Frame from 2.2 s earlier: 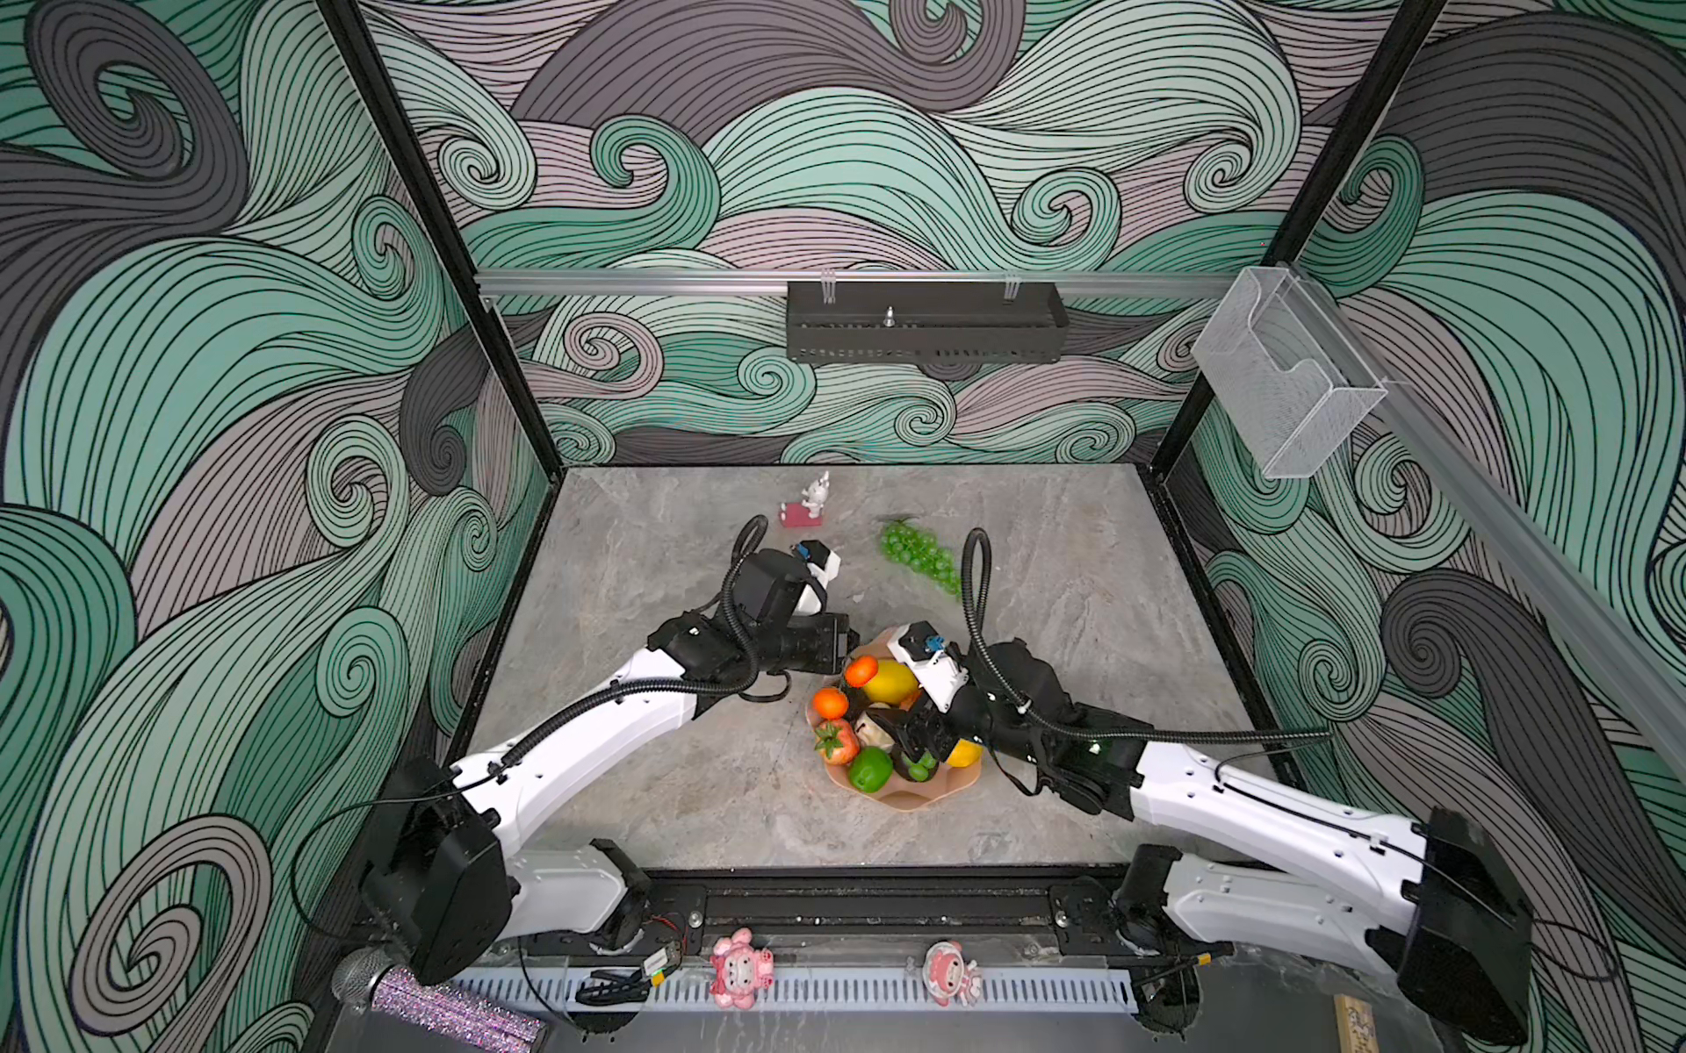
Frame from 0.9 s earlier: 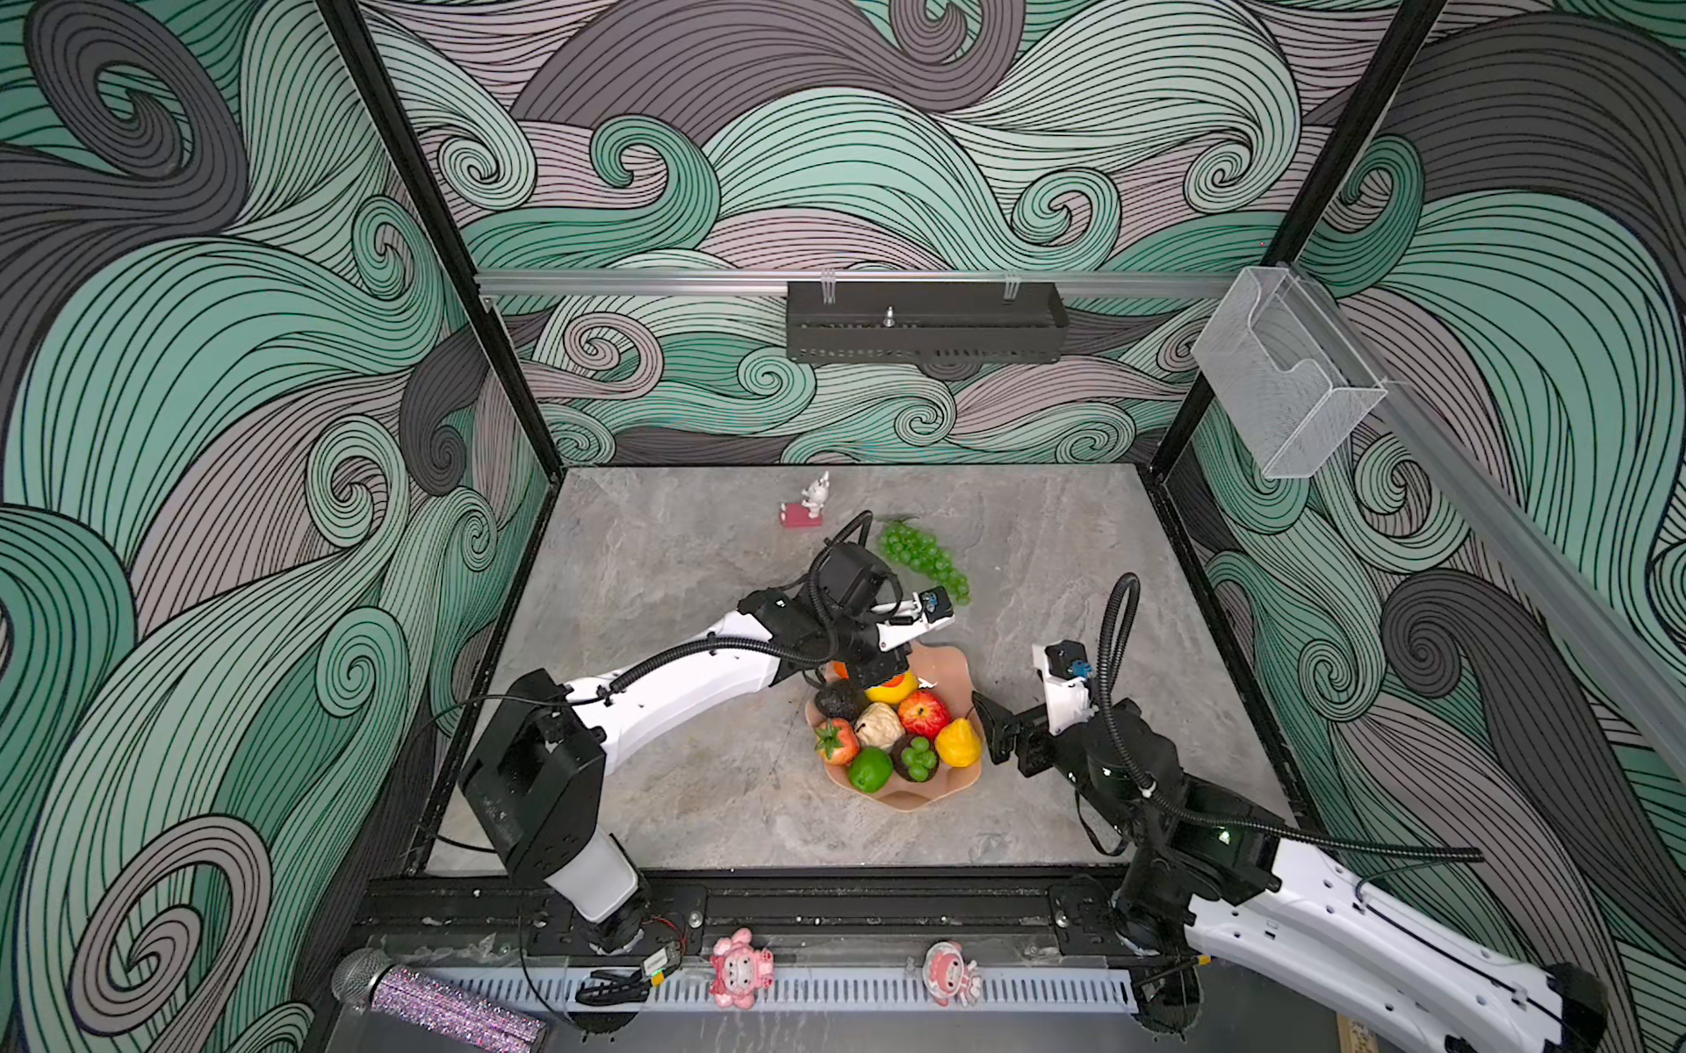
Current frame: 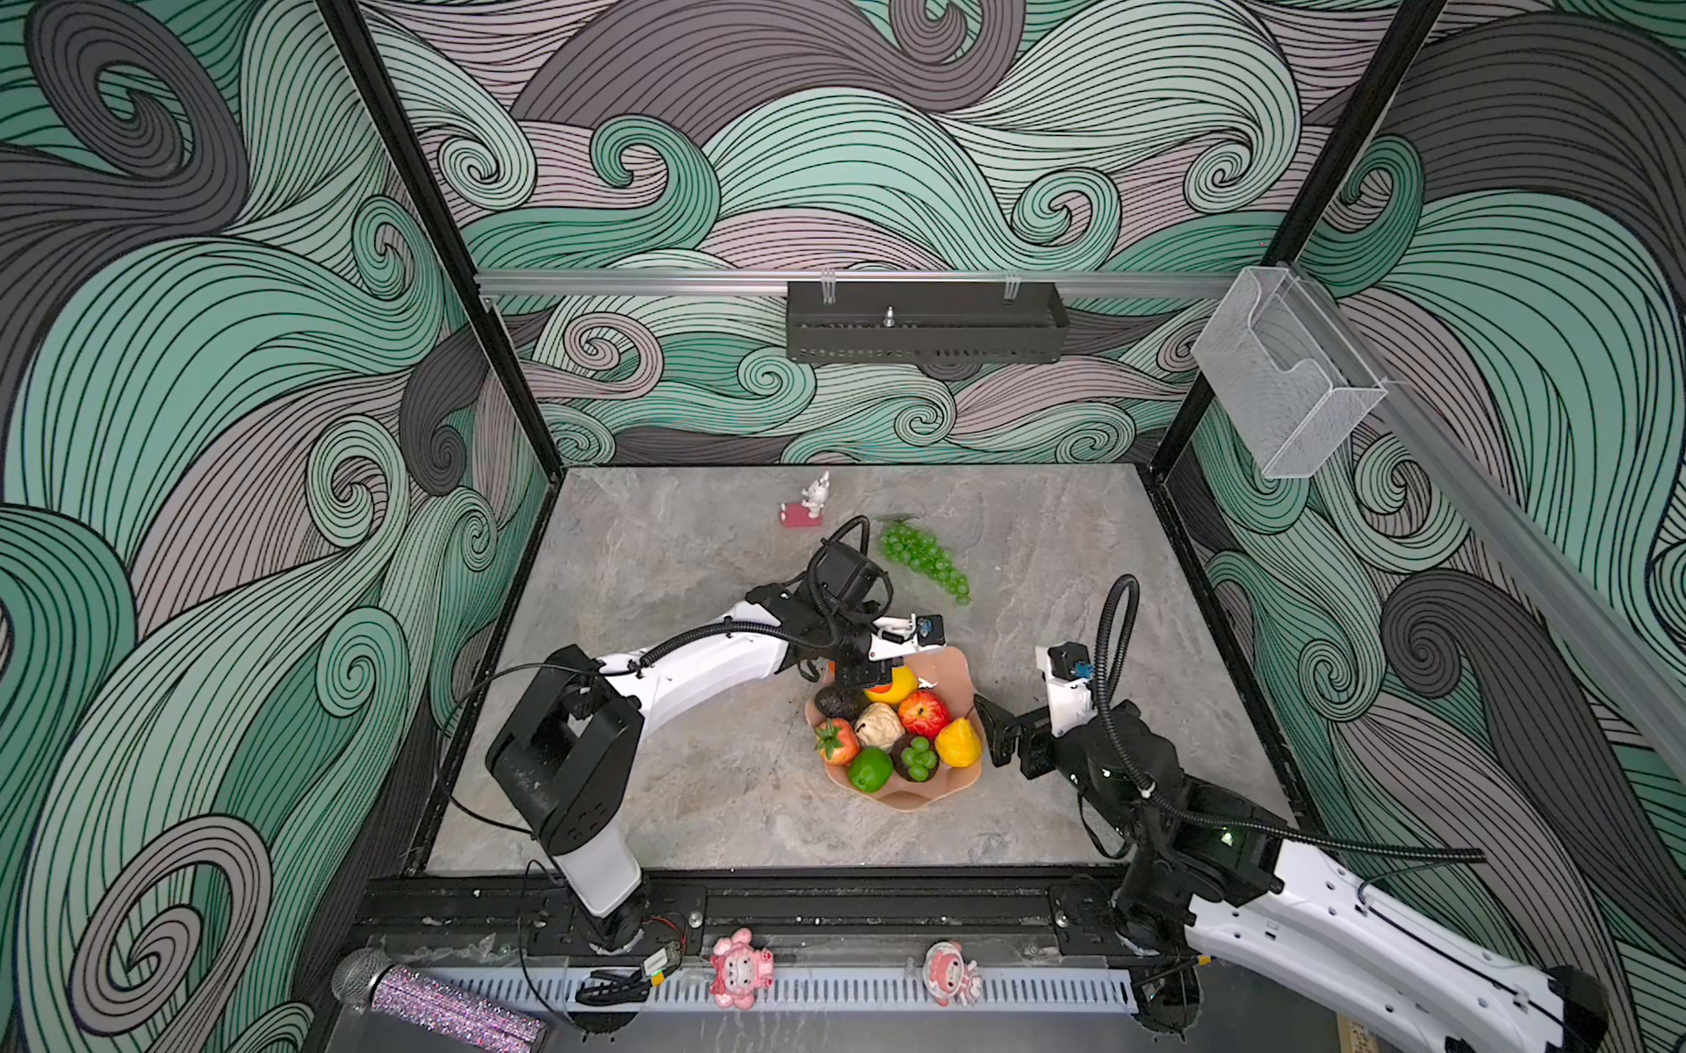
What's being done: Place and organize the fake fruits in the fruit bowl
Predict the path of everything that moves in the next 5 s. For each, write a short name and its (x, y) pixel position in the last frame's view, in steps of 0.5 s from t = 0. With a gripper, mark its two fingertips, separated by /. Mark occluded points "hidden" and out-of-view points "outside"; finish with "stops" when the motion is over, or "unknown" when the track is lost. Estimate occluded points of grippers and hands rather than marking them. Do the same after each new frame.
green grape bunch: (919, 553) (919, 553) (919, 553) (919, 553) (919, 553) (921, 554) (919, 557) (903, 575) stops
robot's left gripper: (901, 662)/(901, 665) (903, 666)/(903, 680) (911, 651)/(912, 670) (860, 592)/(879, 609) (748, 640)/(783, 644) (733, 657)/(774, 661) stops
robot's right gripper: (976, 698)/(1041, 675) (977, 697)/(1042, 674) (978, 689)/(1045, 670) (980, 631)/(1045, 629) (925, 566)/(981, 561) (916, 518)/(959, 510) (924, 528)/(961, 519) (888, 555)/(922, 541) (883, 540)/(919, 525) (847, 551)/(889, 532) (848, 552)/(894, 538)

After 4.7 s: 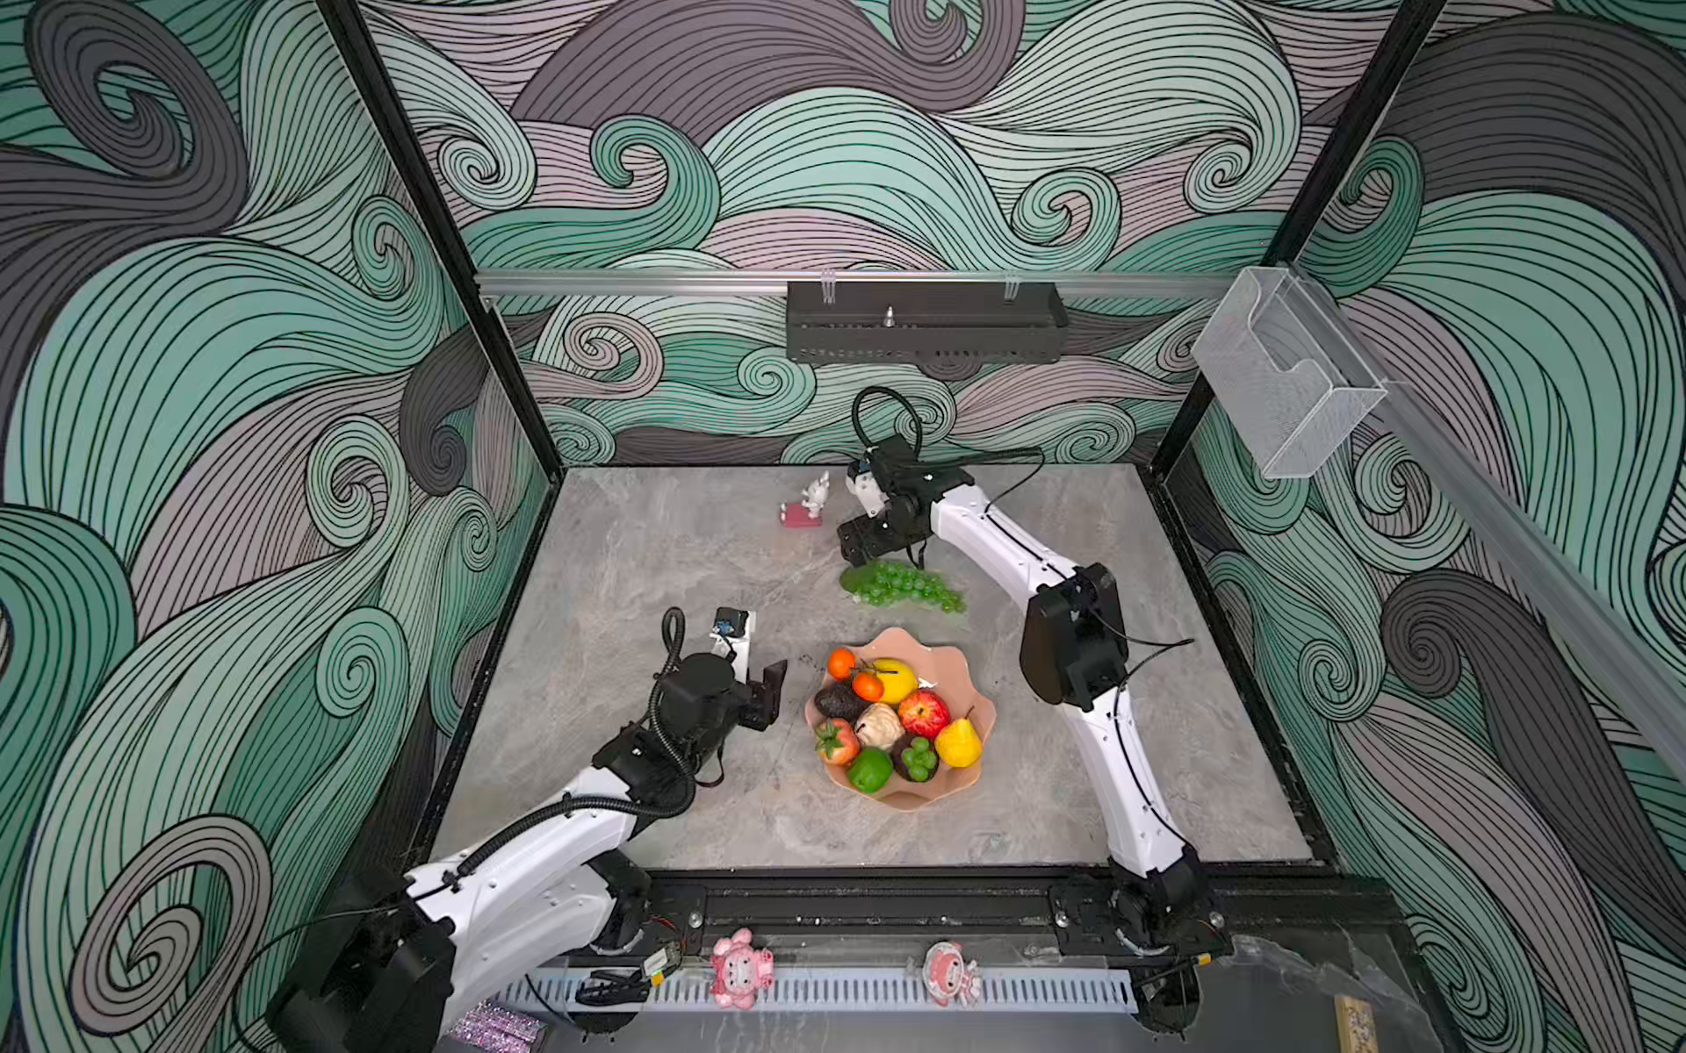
green grape bunch: (898, 582) (898, 584) (898, 584) (898, 584) (900, 580) (888, 577) (893, 581) (889, 588) (879, 602) (871, 615) (893, 633)
robot's right gripper: (847, 552)/(893, 534) (848, 560)/(890, 549) (850, 564)/(877, 556) (855, 563)/(866, 559) (858, 551)/(859, 550) (872, 537)/(873, 536) (890, 532)/(891, 531) (886, 549)/(888, 548) (875, 555)/(877, 554) (866, 567)/(868, 565) (881, 587)/(883, 585)

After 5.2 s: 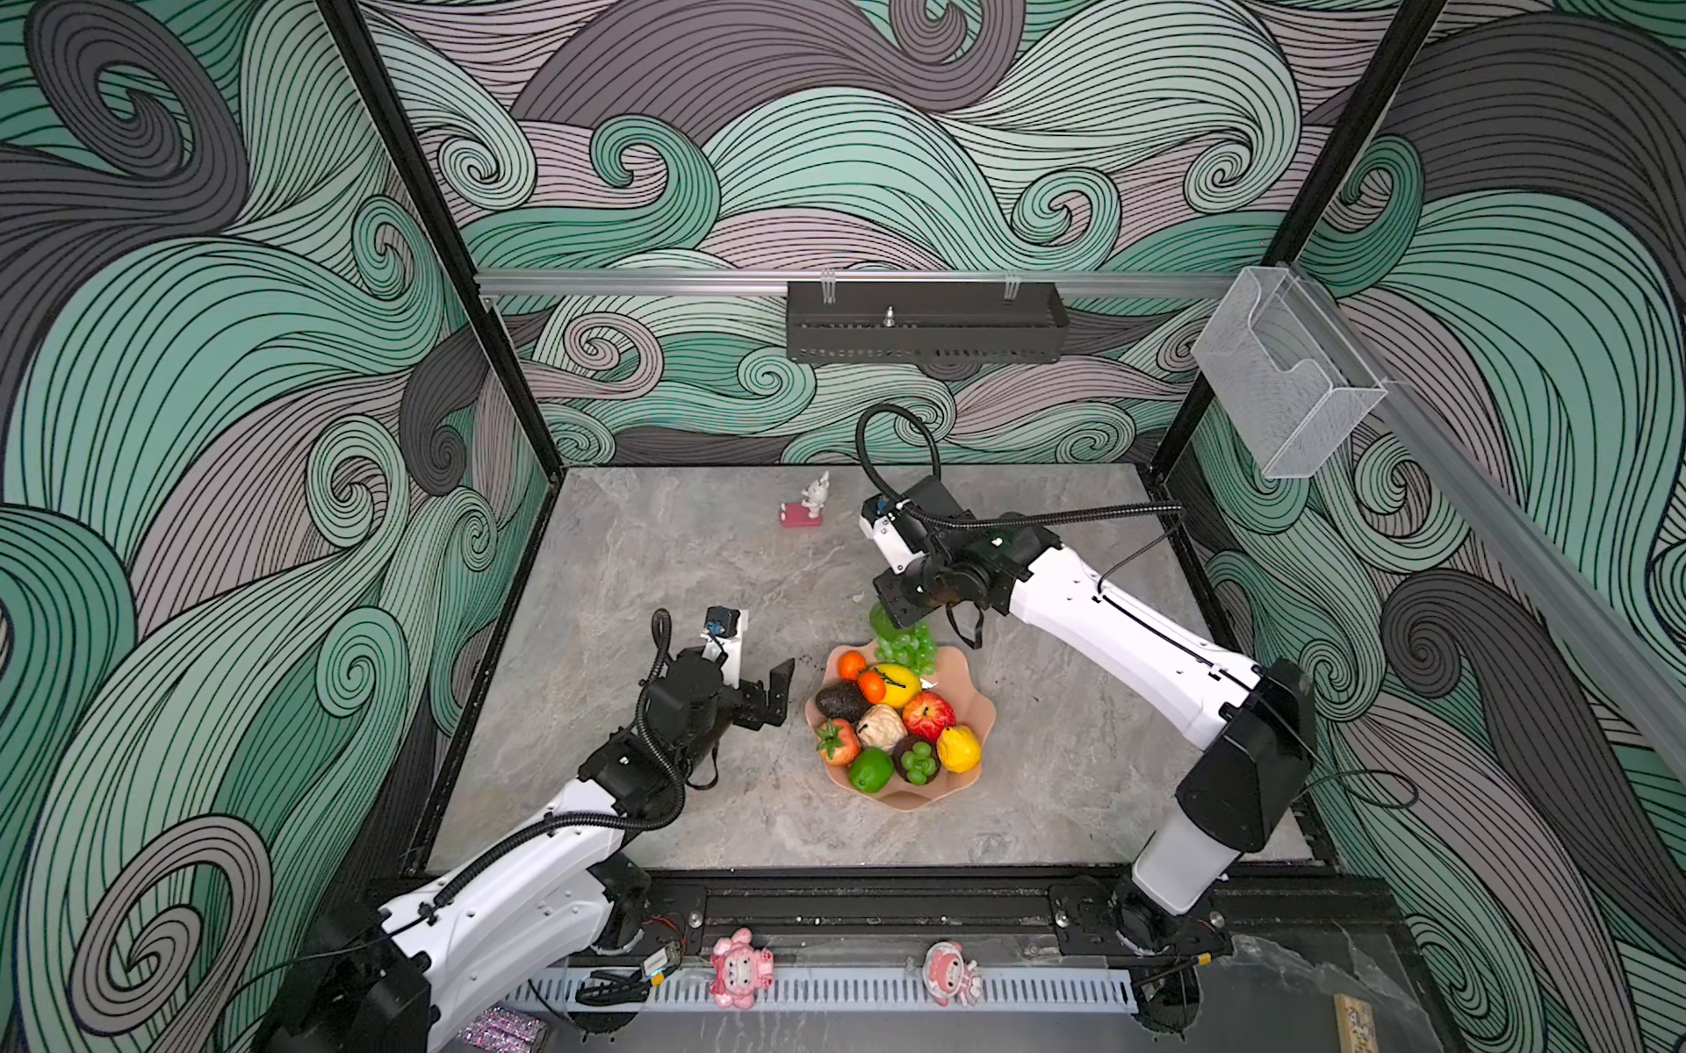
green grape bunch: (901, 640) (912, 651) (916, 661) (923, 666) (939, 673) (952, 681) stops
robot's left gripper: (728, 647)/(792, 663) (729, 647)/(792, 663) (729, 648)/(792, 664) (730, 650)/(793, 666) (730, 650)/(793, 666) (731, 652)/(794, 668) (713, 648)/(778, 657) (628, 619)/(697, 603) (595, 617)/(661, 602) stops
robot's right gripper: (890, 595)/(892, 594) (914, 610)/(917, 608) (929, 626)/(933, 625) (946, 638)/(951, 636) (976, 647)/(982, 646) (979, 668)/(992, 667) (1006, 634)/(1046, 635) (1076, 591)/(1150, 607) (1066, 622)/(1135, 630) (1045, 616)/(1110, 618) (1053, 602)/(1118, 608)

